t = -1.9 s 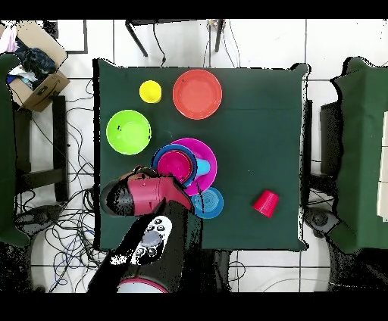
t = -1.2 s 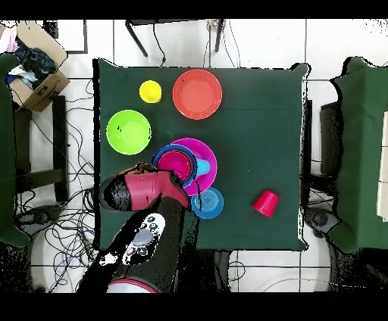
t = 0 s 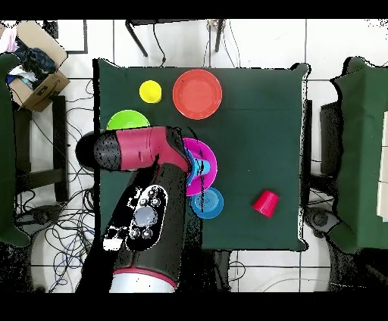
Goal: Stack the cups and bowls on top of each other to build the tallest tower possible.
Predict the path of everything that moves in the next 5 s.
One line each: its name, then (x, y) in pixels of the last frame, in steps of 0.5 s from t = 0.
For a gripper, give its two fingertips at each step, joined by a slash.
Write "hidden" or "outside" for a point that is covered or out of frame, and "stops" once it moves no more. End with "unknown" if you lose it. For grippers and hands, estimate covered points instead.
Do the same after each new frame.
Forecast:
green bowl: (129, 132) (129, 132) (129, 132) (129, 132) (129, 132) (129, 132) (129, 132) (129, 132) (126, 142) (125, 152) (121, 150)
gripper: (154, 137)/(166, 142) (144, 125)/(156, 129) (142, 125)/(154, 129) (143, 130)/(155, 133) (134, 133)/(146, 135) (137, 135)/(149, 135) (144, 139)/(155, 138) (142, 145)/(153, 143) (139, 148)/(150, 146) (141, 150)/(150, 148) (142, 144)/(142, 144)

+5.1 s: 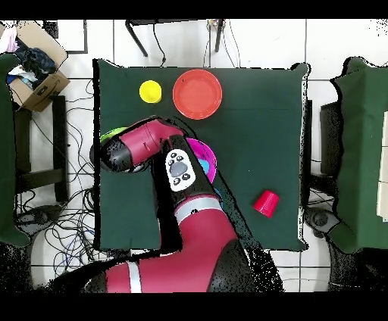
green bowl: (120, 150) (119, 152) (115, 156) (110, 161) (118, 161) (145, 164) (166, 171) (172, 177) (163, 181) stops
gripper: (142, 144)/(142, 144) (143, 146)/(143, 146) (135, 158)/(135, 158) (130, 164)/(130, 164) (142, 163)/(142, 163) (182, 164)/(182, 164) (198, 169)/(198, 169) (196, 175)/(196, 175) (184, 176)/(184, 176) (181, 176)/(181, 176) (184, 175)/(184, 175)

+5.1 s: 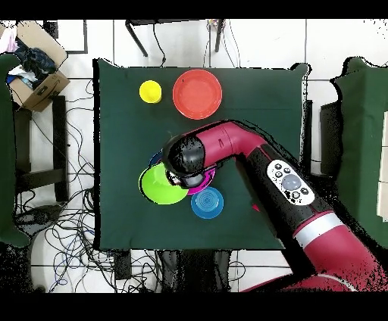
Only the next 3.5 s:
green bowl: (164, 182) (167, 181) (170, 181) (171, 181) (171, 179) (170, 175) stops
gripper: (185, 175)/(185, 175) (188, 176)/(188, 176) (192, 178)/(192, 178) (194, 179)/(194, 179) (189, 181)/(200, 176) (190, 177)/(202, 172) (193, 172)/(205, 167) (198, 158)/(211, 153)

